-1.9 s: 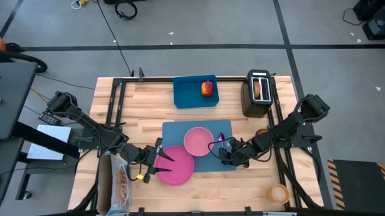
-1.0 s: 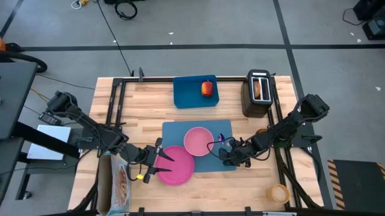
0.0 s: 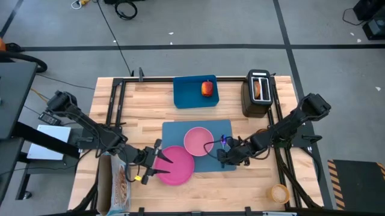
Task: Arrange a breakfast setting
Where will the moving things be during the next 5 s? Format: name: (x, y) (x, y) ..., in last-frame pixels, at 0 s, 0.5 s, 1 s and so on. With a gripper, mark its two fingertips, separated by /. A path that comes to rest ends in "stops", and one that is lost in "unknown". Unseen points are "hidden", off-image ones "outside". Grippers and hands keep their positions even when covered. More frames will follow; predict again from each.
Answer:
blue cereal box: (114, 185) (114, 185) (114, 185) (114, 185) (114, 185) (114, 185) (115, 185) (116, 184) (118, 183) (128, 169) (135, 157)
robot's left gripper: (173, 162)/(170, 172) (172, 155)/(170, 163) (171, 156)/(169, 165) (162, 149)/(162, 159) (126, 173)/(126, 179) (93, 177)/(100, 180) (97, 177)/(105, 180) (100, 183)/(108, 186) (110, 182)/(110, 183) (118, 168)/(118, 168) (123, 153)/(123, 153)
robot's right gripper: (220, 163)/(224, 164) (219, 154)/(224, 154) (221, 151)/(225, 148) (217, 152)/(219, 148) (210, 140)/(213, 136) (198, 129)/(200, 124) (197, 132)/(199, 127) (197, 149)/(198, 144) (205, 173)/(203, 167) (201, 165)/(199, 158) (187, 160)/(185, 145)

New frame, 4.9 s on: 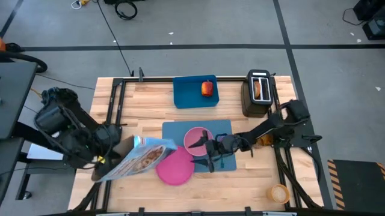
blue cereal box: (134, 158) (141, 152) (148, 147) (156, 146) (160, 146) (171, 141) (186, 133) (201, 125) (216, 120) (227, 116) (225, 116)
robot's left gripper: (121, 157)/(121, 157) (125, 148)/(125, 148) (129, 149)/(129, 149) (133, 148)/(133, 148) (137, 146)/(137, 146) (137, 144)/(136, 147) (129, 136)/(127, 145) (135, 127)/(136, 137) (151, 133)/(153, 142) (165, 137)/(167, 146) (167, 143)/(169, 151)
robot's right gripper: (190, 161)/(188, 148) (184, 159)/(178, 143) (179, 147)/(177, 131) (184, 148)/(178, 132) (182, 146)/(177, 135) (181, 144)/(179, 138) (193, 141)/(191, 135) (216, 125)/(215, 119) (236, 116)/(234, 111) (242, 113)/(240, 108) (241, 113)/(239, 108)

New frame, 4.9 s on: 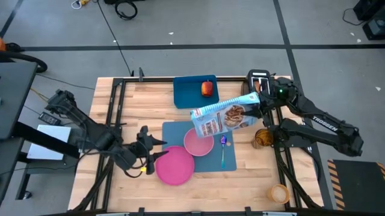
blue cereal box: (225, 116) (223, 119) (221, 123) (220, 125) (218, 126) (214, 129) (214, 128) (216, 130) (212, 133) (206, 129) (207, 130)
robot's right gripper: (241, 113)/(239, 109) (239, 118)/(237, 113) (236, 123)/(234, 118) (237, 124)/(235, 119) (236, 125)/(234, 120) (232, 126)/(229, 121) (230, 126)/(227, 120) (236, 128)/(234, 122) (232, 131)/(230, 126) (223, 126)/(222, 121) (229, 133)/(227, 128)

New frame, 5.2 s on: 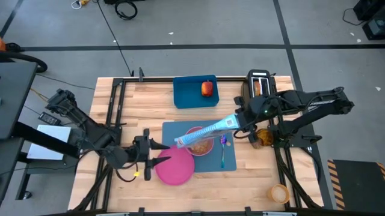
blue cereal box: (208, 131) (217, 127) (225, 126) (229, 126) (232, 123) (240, 119) (247, 114) (246, 110) (235, 116) (215, 131) (194, 147)
robot's left gripper: (170, 148)/(171, 157) (168, 160)/(169, 169) (186, 163)/(188, 171) (189, 158)/(191, 168) (179, 146)/(182, 156) (185, 141)/(189, 153) (203, 126)/(206, 138) (228, 116)/(230, 130) (232, 112)/(233, 124) (229, 120)/(229, 121) (182, 118)/(182, 118)
robot's right gripper: (228, 130)/(226, 124) (234, 128)/(233, 122) (242, 126)/(240, 121) (243, 127)/(242, 122) (247, 124)/(246, 119) (253, 123)/(251, 117) (262, 121)/(260, 115) (262, 117)/(261, 111) (257, 117)/(256, 111) (249, 124)/(247, 110) (234, 133)/(232, 117)

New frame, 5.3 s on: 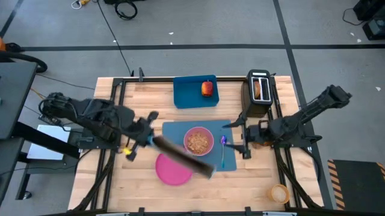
blue cereal box: (182, 156) (162, 169) (141, 181) (124, 191) (124, 191) (122, 191) (120, 190) (118, 188) (113, 189) (108, 190) (105, 193)
robot's left gripper: (165, 145)/(165, 145) (127, 168)/(127, 168) (117, 177)/(117, 177) (119, 180)/(118, 180) (121, 176)/(114, 181) (119, 175)/(111, 181) (116, 172)/(106, 177) (111, 170)/(100, 176) (111, 167)/(96, 176) (112, 157)/(97, 169) (123, 144)/(113, 159)
robot's right gripper: (223, 144)/(222, 127) (194, 172)/(197, 153) (165, 189)/(172, 169) (155, 197)/(164, 178) (151, 193)/(160, 175) (147, 196)/(153, 178) (146, 195)/(151, 177) (145, 193)/(149, 175) (144, 193)/(149, 175) (145, 190)/(149, 172) (147, 193)/(150, 174)

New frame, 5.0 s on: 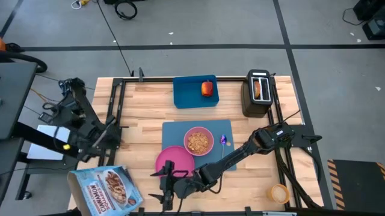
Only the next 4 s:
robot's left gripper: (123, 144)/(113, 159) (150, 131)/(149, 145) (163, 124)/(165, 137) (166, 122)/(170, 134) stops
robot's right gripper: (147, 193)/(150, 174) (171, 170)/(172, 153) (201, 151)/(210, 139) (236, 144)/(248, 135) (256, 180)/(266, 168) (269, 194)/(282, 185) (265, 206)/(279, 200) (271, 199)/(278, 196) (270, 200)/(275, 198)

